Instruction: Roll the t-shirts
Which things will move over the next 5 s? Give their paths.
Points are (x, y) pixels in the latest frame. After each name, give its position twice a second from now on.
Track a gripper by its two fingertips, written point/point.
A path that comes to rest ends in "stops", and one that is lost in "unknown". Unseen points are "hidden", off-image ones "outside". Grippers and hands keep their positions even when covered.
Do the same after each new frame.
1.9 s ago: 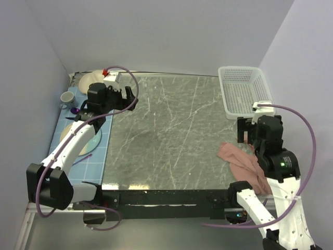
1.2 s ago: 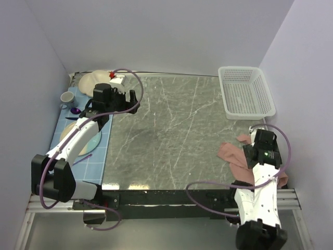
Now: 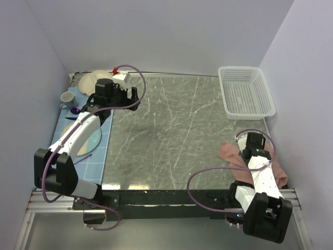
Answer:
pink printed t-shirt: (253, 164) (253, 164) (253, 164) (246, 154) (229, 143) (209, 146) (211, 157) (212, 157) (210, 156) (189, 127) (186, 136)
robot's left gripper: (124, 97)/(140, 102) (124, 98)/(140, 102) (124, 98)/(139, 102) (121, 97)/(137, 101) (100, 91)/(118, 92) (103, 97)/(120, 99) (143, 127)/(156, 131) (167, 134)/(179, 135) (168, 132)/(168, 132) (139, 108)/(139, 108) (141, 108)/(141, 108)
robot's right gripper: (255, 169)/(260, 167) (259, 164)/(261, 163) (256, 167)/(258, 166) (255, 144)/(255, 144) (232, 73)/(232, 73) (238, 94)/(238, 94) (251, 133)/(251, 133) (258, 132)/(258, 132) (251, 125)/(251, 125) (245, 111)/(245, 111) (242, 127)/(242, 127)

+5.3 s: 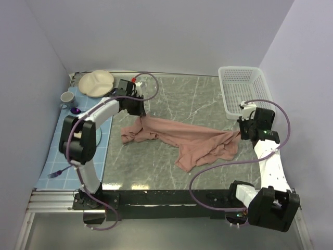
robot's left gripper: (144, 115)/(145, 115) (127, 103)/(142, 103) (98, 103)/(114, 99) (81, 105)/(97, 98) (78, 107)/(94, 99) (79, 109)/(94, 101) (80, 109)/(95, 101) (83, 108)/(97, 101) (85, 111)/(99, 103) stops
robot's right gripper: (241, 132)/(242, 132) (214, 127)/(224, 113) (188, 152)/(186, 146) (184, 160)/(181, 156) (186, 162)/(183, 158) (186, 162)/(182, 157) (185, 163)/(183, 160) (188, 158)/(188, 158) (186, 161)/(183, 157) (184, 165)/(182, 160) (184, 164)/(181, 160)

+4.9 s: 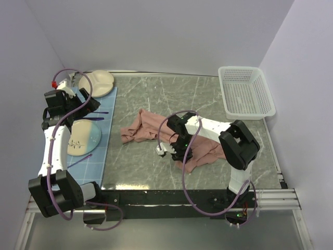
robot's left gripper: (84, 111)/(99, 103) (85, 111)/(99, 104) (86, 111)/(100, 104) (103, 108)/(117, 103) (104, 108)/(118, 104) (103, 107)/(117, 103) (103, 107)/(117, 103) (101, 107)/(115, 103) (101, 108)/(115, 104) (120, 114)/(132, 120) (128, 122)/(137, 130)
robot's right gripper: (184, 164)/(181, 159) (186, 167)/(183, 162) (184, 159)/(184, 159) (192, 151)/(192, 151) (186, 162)/(185, 159) (185, 167)/(184, 164) (188, 168)/(187, 165) (188, 168)/(186, 163) (185, 163)/(185, 163) (203, 116)/(203, 116) (214, 109)/(214, 109)

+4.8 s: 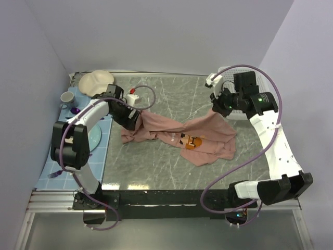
pink printed t-shirt: (186, 135) (187, 134) (194, 129) (201, 133) (184, 147) (176, 153) stops
robot's left gripper: (125, 123)/(135, 130) (134, 129)/(134, 129) (123, 100)/(123, 100) (108, 113)/(108, 113) (121, 117)/(129, 121) (130, 123)/(135, 132) (138, 138)/(142, 146) (137, 143)/(140, 151) (138, 143)/(139, 146) stops
robot's right gripper: (213, 109)/(213, 109) (218, 106)/(218, 106) (258, 90)/(258, 90) (289, 87)/(289, 87) (232, 105)/(232, 105) (230, 100)/(230, 100) (229, 104)/(229, 104) (227, 107)/(227, 107) stops

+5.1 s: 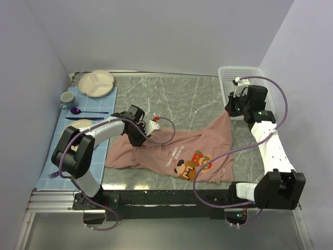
pink printed t-shirt: (176, 152) (176, 152) (176, 152) (179, 137) (186, 97) (186, 85) (174, 111) (163, 136) (165, 146) (166, 143) (164, 131)
robot's left gripper: (140, 144)/(140, 146) (139, 145)/(140, 147) (139, 144)/(139, 146) (138, 142)/(138, 142) (106, 76)/(106, 76) (72, 50)/(72, 50) (6, 36)/(6, 36) (91, 68)/(91, 68) (117, 107)/(117, 107) (114, 94)/(114, 94) (111, 85)/(111, 85)
robot's right gripper: (226, 108)/(226, 108) (226, 108)/(226, 108) (225, 109)/(225, 109) (226, 108)/(226, 108) (265, 43)/(265, 43) (324, 29)/(324, 29) outside (273, 57)/(273, 57) (219, 93)/(219, 93) (218, 79)/(218, 79) (211, 73)/(211, 73)

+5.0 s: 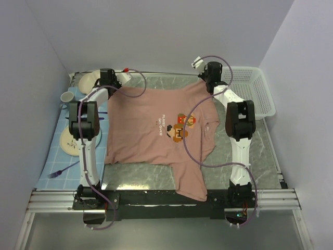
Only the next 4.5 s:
robot's left gripper: (112, 86)/(112, 86) (117, 84)/(117, 84) (117, 84)/(117, 84) (105, 67)/(117, 75) (115, 114)/(115, 114) (113, 142)/(113, 142) (111, 143)/(111, 143) (110, 141)/(110, 141) (109, 65)/(120, 72) (117, 79)/(126, 81)
robot's right gripper: (211, 74)/(211, 74) (214, 74)/(214, 74) (214, 75)/(214, 75) (213, 67)/(226, 60) (218, 126)/(220, 123) (214, 142)/(215, 140) (211, 144)/(211, 143) (224, 140)/(224, 139) (210, 78)/(218, 72) (201, 89)/(210, 86)

